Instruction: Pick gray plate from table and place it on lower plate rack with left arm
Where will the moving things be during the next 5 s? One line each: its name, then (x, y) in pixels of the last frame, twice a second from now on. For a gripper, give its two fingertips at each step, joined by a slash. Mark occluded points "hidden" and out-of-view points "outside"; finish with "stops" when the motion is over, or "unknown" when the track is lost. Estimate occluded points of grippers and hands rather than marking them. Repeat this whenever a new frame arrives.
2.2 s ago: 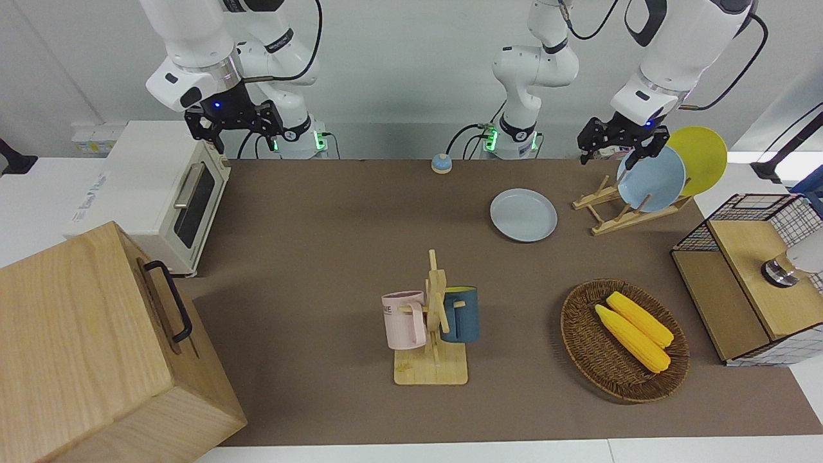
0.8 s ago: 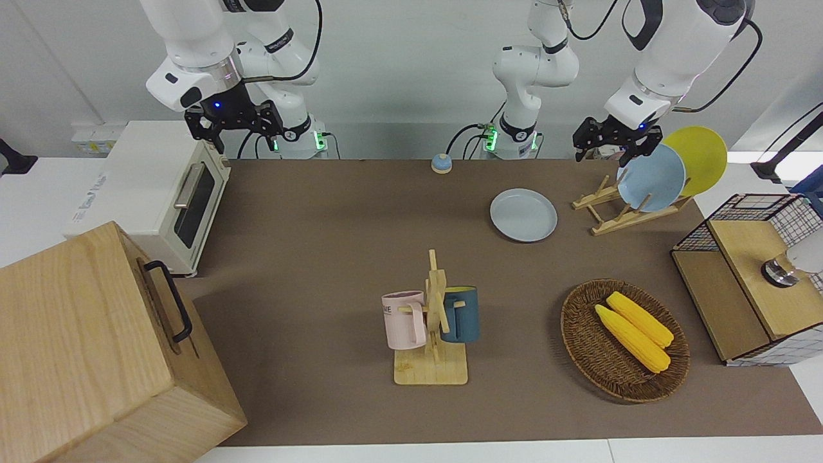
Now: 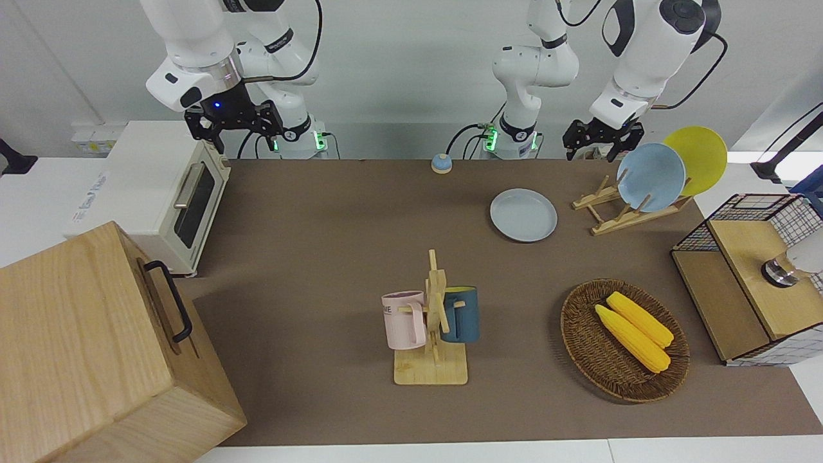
gray plate: (523, 215) (523, 215) (523, 215) (523, 215) (523, 215) (523, 215) (523, 215) (528, 211) (534, 203) (545, 183) (550, 178)
robot's left gripper: (571, 158)/(608, 159) (556, 180)/(591, 181) (547, 195)/(579, 195) (544, 200)/(574, 200) (540, 208)/(570, 208) (538, 211)/(567, 210) (549, 214)/(554, 214) (551, 214)/(553, 214) (566, 198)/(567, 198) (582, 175)/(583, 174) (584, 169)/(586, 169)

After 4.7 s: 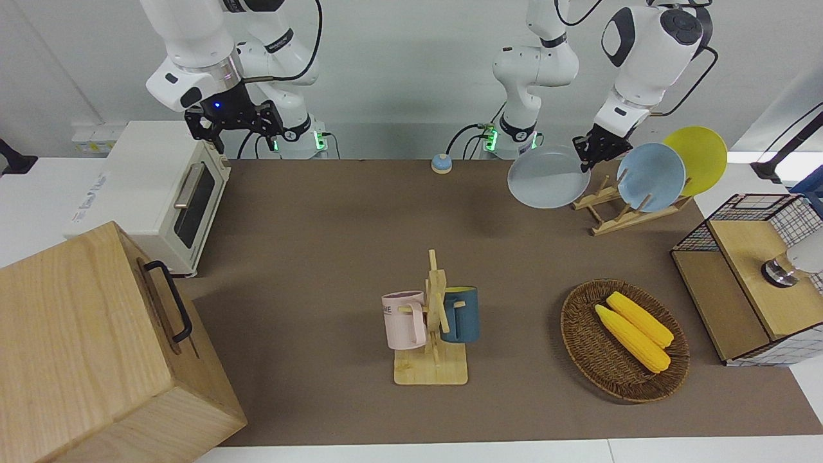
gray plate: (549, 177) (550, 179) (577, 175) (606, 167) (614, 167) (622, 173) (618, 179) (616, 185) (614, 190) stops
robot's left gripper: (585, 169)/(586, 169) (585, 169)/(586, 169) (613, 161)/(614, 161) (640, 147)/(642, 147) (645, 141)/(647, 141) (649, 147)/(651, 146) (642, 154)/(643, 153) (635, 162)/(637, 161) (631, 168)/(633, 167) (619, 176)/(644, 160) (611, 178)/(644, 159)

